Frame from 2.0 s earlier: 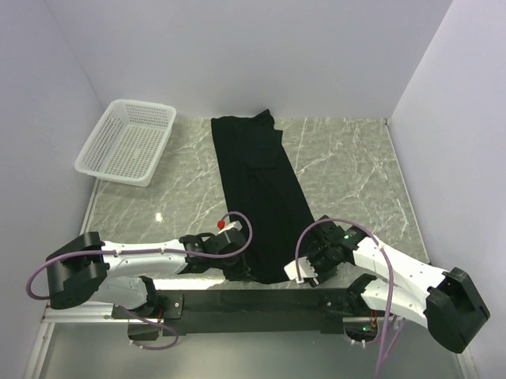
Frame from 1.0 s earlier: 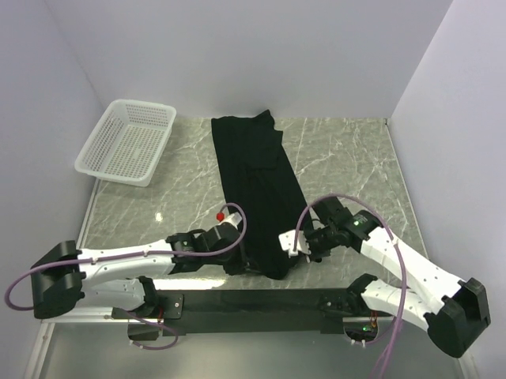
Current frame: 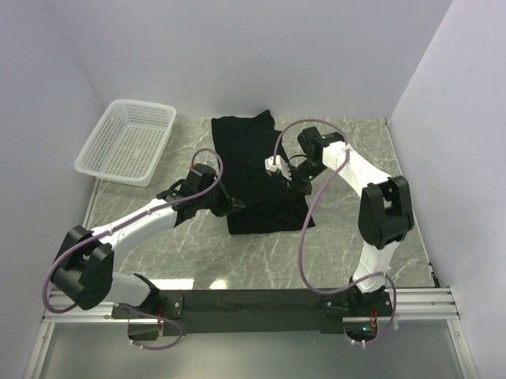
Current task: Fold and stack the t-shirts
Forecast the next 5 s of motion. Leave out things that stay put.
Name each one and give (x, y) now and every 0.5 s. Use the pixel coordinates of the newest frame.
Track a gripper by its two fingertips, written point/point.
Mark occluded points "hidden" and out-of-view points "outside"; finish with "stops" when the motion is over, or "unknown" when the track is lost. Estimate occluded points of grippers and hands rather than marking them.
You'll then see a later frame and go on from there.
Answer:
robot's left gripper: (244, 206)/(244, 206) (242, 195)/(243, 194) (240, 186)/(240, 185) (237, 177)/(238, 177) (237, 173)/(237, 172) (231, 172)/(239, 166) (218, 152)/(229, 145) (220, 183)/(229, 177) (224, 172)/(229, 169) (219, 175)/(224, 172) (210, 168)/(223, 163)
robot's right gripper: (289, 200)/(289, 200) (287, 192)/(287, 192) (285, 184)/(285, 184) (282, 172)/(282, 172) (281, 168)/(281, 168) (277, 164)/(285, 153) (288, 161)/(298, 146) (294, 186)/(302, 170) (298, 192)/(306, 176) (300, 192)/(309, 177) (305, 200)/(310, 180)

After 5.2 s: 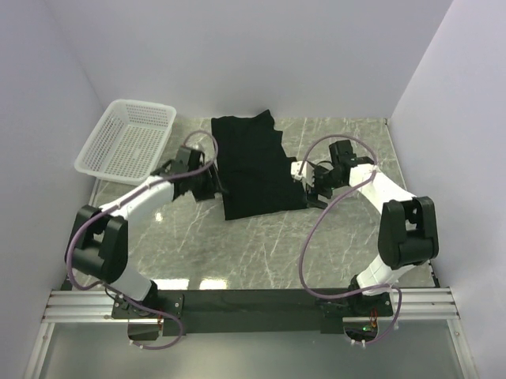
black t-shirt: (257, 167) (257, 167) (257, 167) (257, 168) (254, 179) (257, 202) (260, 213) (259, 203) (258, 198) (258, 194) (258, 192)
robot's left gripper: (215, 197)/(228, 191) (224, 219)/(236, 211) (229, 220)/(237, 215) (238, 215)/(238, 214) (236, 229)/(236, 229) (231, 260)/(232, 260) (231, 254)/(232, 254) (218, 201)/(219, 200) (220, 176)/(221, 176) (224, 174)/(224, 174) (217, 169)/(230, 160)
robot's right gripper: (307, 206)/(308, 184) (301, 212)/(298, 193) (301, 208)/(299, 192) (299, 203)/(299, 200) (299, 211)/(299, 211) (308, 248)/(308, 248) (308, 239)/(308, 239) (293, 191)/(293, 191) (286, 174)/(286, 174) (286, 174)/(286, 174) (283, 169)/(293, 159)

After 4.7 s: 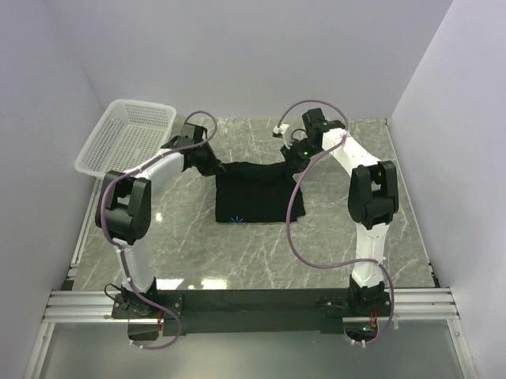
robot's left gripper: (224, 171)/(225, 170) (215, 159)/(228, 149) (235, 160)/(238, 158) (239, 168)/(242, 166) (231, 168)/(234, 165) (223, 154)/(233, 147) (242, 187)/(252, 183) (247, 207)/(256, 203) (244, 212)/(252, 208) (231, 213)/(240, 208) (211, 187)/(226, 182)
robot's right gripper: (287, 174)/(287, 174) (284, 160)/(297, 150) (281, 165)/(281, 164) (284, 171)/(284, 171) (291, 169)/(291, 169) (296, 165)/(296, 165) (287, 206)/(287, 206) (286, 214)/(286, 214) (288, 213)/(288, 213) (289, 210)/(289, 210) (291, 185)/(299, 182)

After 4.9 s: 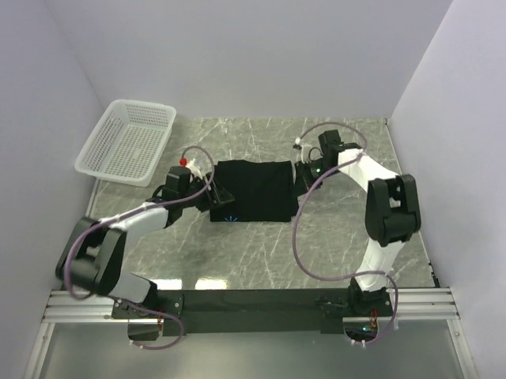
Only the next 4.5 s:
black t-shirt: (255, 191) (254, 191) (253, 191) (253, 191) (278, 179) (303, 168) (338, 149) (345, 145) stops
robot's left gripper: (223, 203)/(233, 198) (174, 185)/(194, 177) (169, 213)/(188, 201) (171, 214)/(190, 202) (171, 215)/(190, 203) (173, 215)/(192, 203) (176, 214)/(196, 202) (177, 215)/(197, 203) (170, 204)/(191, 193) (149, 188)/(175, 178)
robot's right gripper: (293, 196)/(293, 196) (287, 183)/(301, 182) (279, 190)/(295, 191) (270, 193)/(283, 193) (276, 194)/(276, 194) (318, 173)/(318, 173) (361, 150)/(361, 150) (366, 142)/(377, 147) (369, 143)/(381, 143) (361, 170)/(386, 162)

